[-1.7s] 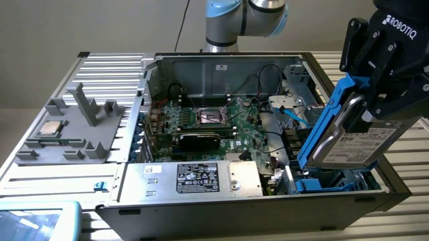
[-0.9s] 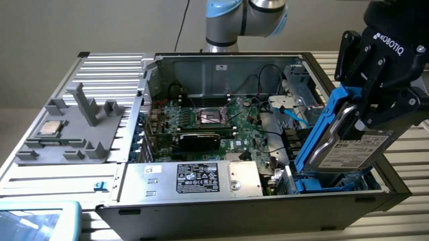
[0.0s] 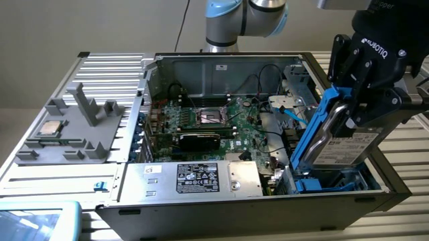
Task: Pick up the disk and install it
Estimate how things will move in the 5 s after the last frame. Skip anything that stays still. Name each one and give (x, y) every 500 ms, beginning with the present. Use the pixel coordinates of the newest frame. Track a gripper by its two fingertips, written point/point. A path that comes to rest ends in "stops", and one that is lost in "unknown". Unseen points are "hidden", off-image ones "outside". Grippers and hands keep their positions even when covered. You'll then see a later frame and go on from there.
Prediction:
gripper: (333, 117)/(342, 132) (332, 119)/(341, 133) (331, 119)/(340, 133) (331, 119)/(340, 133) (331, 119)/(340, 133) (330, 119)/(339, 134) (331, 120)/(340, 135) (330, 121)/(339, 136) (329, 123)/(338, 137) stops

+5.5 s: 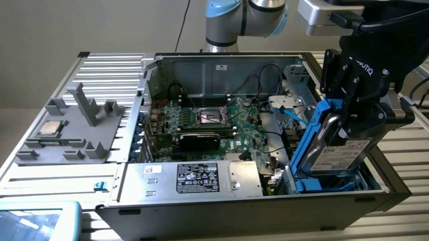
hard disk in blue caddy: (339, 137) (338, 138) (338, 140) (337, 140) (337, 141) (329, 158) (318, 179) (316, 183) stops
gripper: (327, 126)/(335, 141) (326, 127)/(335, 142) (325, 129)/(333, 143) (324, 130)/(333, 145) (324, 130)/(332, 145) (323, 128)/(334, 147) (322, 124)/(336, 150) stops

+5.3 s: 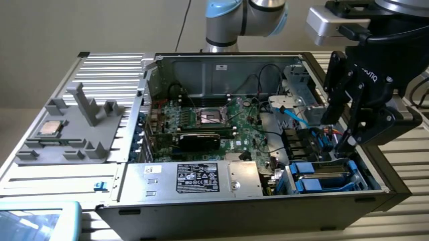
gripper: (329, 123)/(344, 147) (340, 121)/(356, 145) (344, 118)/(359, 141) (344, 116)/(359, 138) (346, 114)/(361, 136) (346, 116)/(360, 137) (345, 119)/(356, 140) (344, 120)/(354, 141) (338, 121)/(347, 142) (332, 121)/(340, 141) (332, 122)/(338, 142)

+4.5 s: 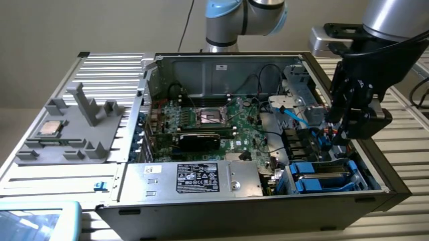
gripper: (332, 121)/(340, 141) (332, 122)/(338, 142) (330, 124)/(336, 144) (329, 126)/(333, 145) (328, 126)/(332, 145) (329, 126)/(331, 145) (329, 126)/(330, 145) (330, 130)/(330, 143) stops

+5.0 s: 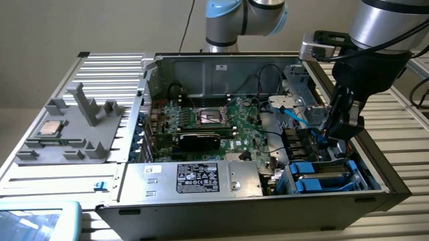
gripper: (329, 132)/(329, 142) (329, 131)/(329, 141) (325, 129)/(325, 138) (324, 132)/(324, 142) (323, 135)/(323, 145) (323, 137)/(324, 146) (325, 137)/(325, 147) (325, 138)/(325, 147) (325, 135)/(326, 148) (330, 127)/(331, 142) (337, 118)/(339, 133)

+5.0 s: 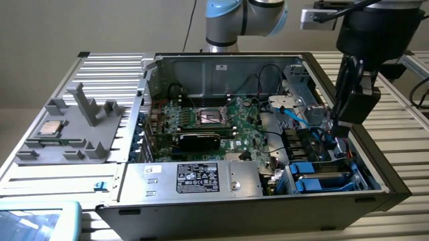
gripper: (337, 118)/(339, 133) (342, 114)/(345, 129) (343, 115)/(345, 130) (343, 115)/(345, 130) (343, 115)/(345, 130) (343, 116)/(346, 131) (345, 119)/(347, 135) (346, 122)/(348, 139) stops

